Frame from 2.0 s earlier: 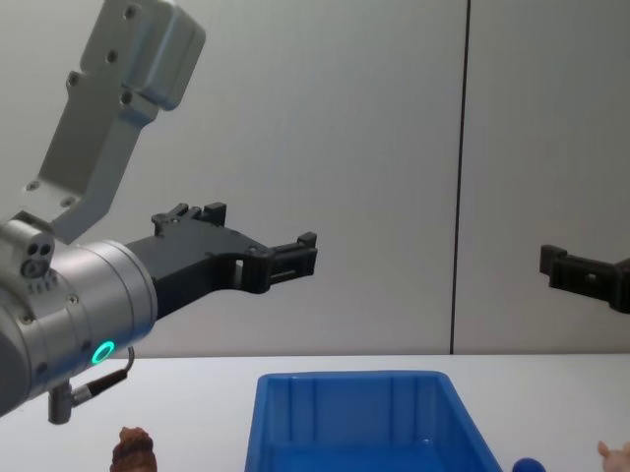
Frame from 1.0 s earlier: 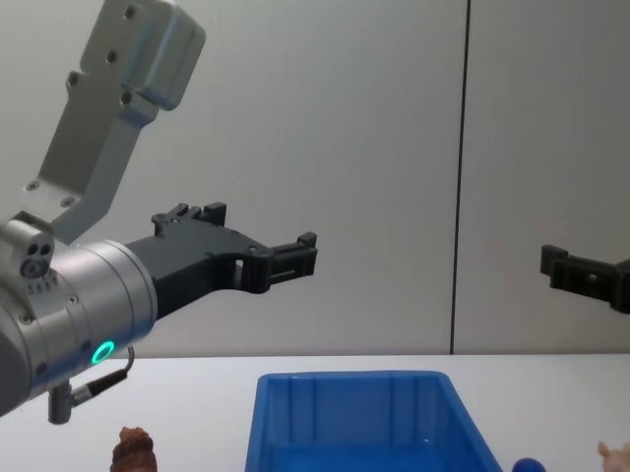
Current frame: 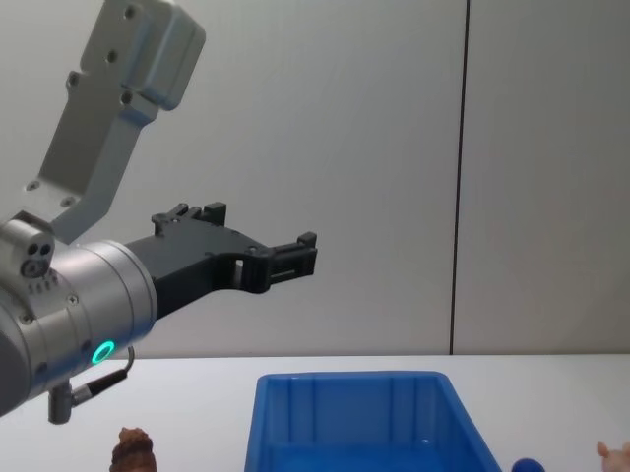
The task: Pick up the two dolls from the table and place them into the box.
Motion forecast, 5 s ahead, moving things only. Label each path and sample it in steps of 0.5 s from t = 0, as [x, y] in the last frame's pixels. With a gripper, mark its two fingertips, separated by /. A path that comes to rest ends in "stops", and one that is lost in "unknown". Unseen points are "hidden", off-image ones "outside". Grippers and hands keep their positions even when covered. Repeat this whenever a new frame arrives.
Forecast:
pink toy pig: [618, 461] [618, 461] [618, 461] [618, 461] [611, 464] [606, 460] [577, 388] [496, 321] [420, 344] [367, 387] [387, 466]
robot's right gripper: outside outside outside outside outside outside [567, 415]/[597, 404] [490, 346]/[517, 333] [402, 350]/[427, 336] [359, 409]/[383, 396] [336, 450]/[385, 425]

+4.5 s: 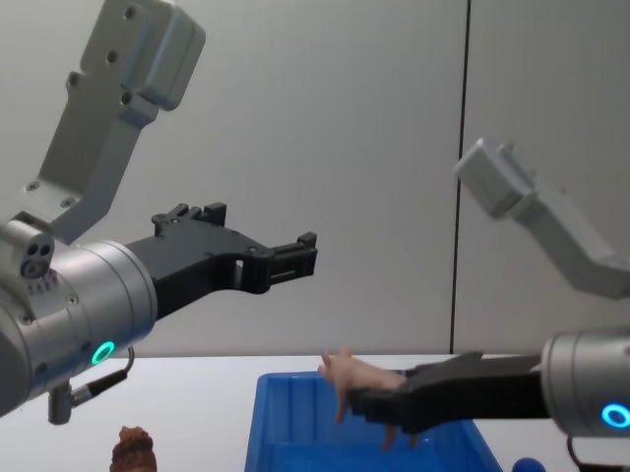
pink toy pig: [367, 387] [387, 466] stops
blue toy duck: [529, 468] [529, 468] [529, 468] [529, 468] [529, 468] [529, 468] [529, 468] [529, 468] [529, 468] [529, 466] [531, 450]
robot's right gripper: [359, 409]/[383, 396] [336, 450]/[385, 425] [341, 433]/[404, 401] [433, 364]/[494, 338] [565, 388]/outside outside outside outside outside outside outside

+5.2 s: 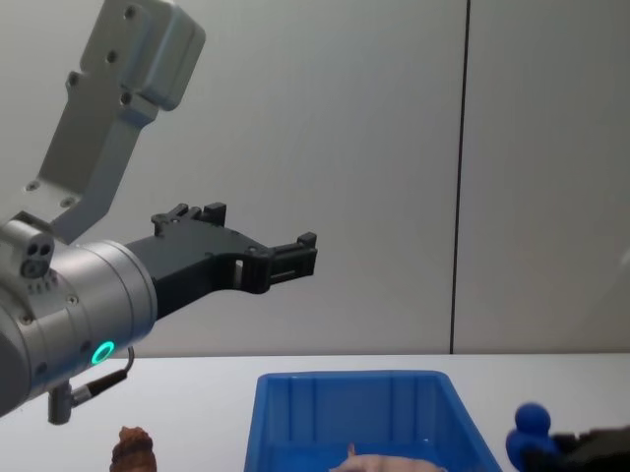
blue toy duck: [533, 441] [482, 431] [432, 421] [402, 415] hidden hidden hidden hidden hidden hidden hidden
robot's left gripper: [222, 214]/[305, 244] [222, 214]/[305, 244] [222, 214]/[305, 244] [222, 214]/[306, 244] [222, 214]/[306, 244] [222, 214]/[305, 244] [222, 214]/[306, 244] [221, 214]/[305, 243] [200, 234]/[285, 261] [141, 304]/[230, 329] [89, 415]/[185, 440]
robot's right gripper: outside/[559, 463] [499, 381]/[518, 372] [441, 373]/[453, 367] [382, 433]/[413, 417] [360, 447]/[413, 418] [405, 363]/[458, 345] [497, 303]/[554, 304] [590, 294]/outside outside outside outside

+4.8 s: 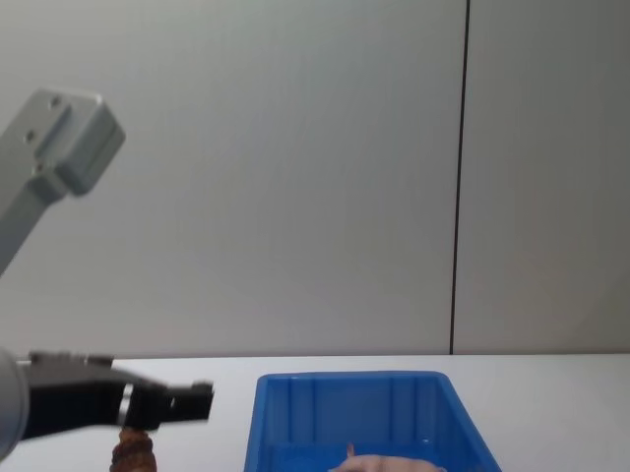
brown toy lion: [133, 455] [133, 455] [133, 455] [133, 455] [133, 455] [136, 449] [140, 443] [146, 421] [170, 339] [238, 282] [320, 270]
robot's left gripper: [108, 367]/[201, 392] outside outside outside outside outside outside outside [162, 371]/[192, 374] [236, 314]/[264, 315] [321, 303]/[347, 301]

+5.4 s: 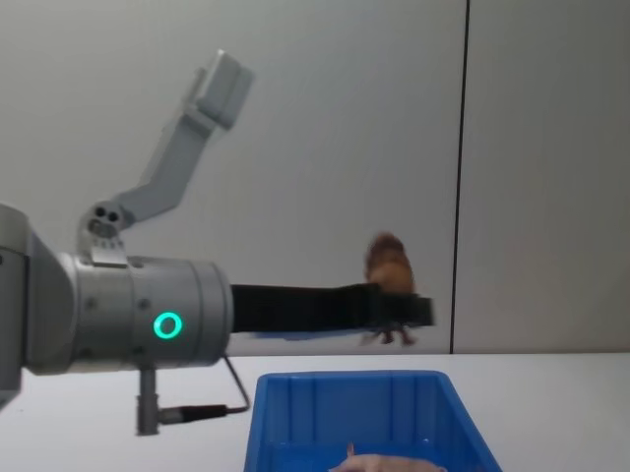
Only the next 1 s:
brown toy lion: [390, 282] [417, 458] [386, 461]
robot's left gripper: [390, 318]/[421, 313] [443, 341]/[506, 324] [421, 323]/[494, 307]

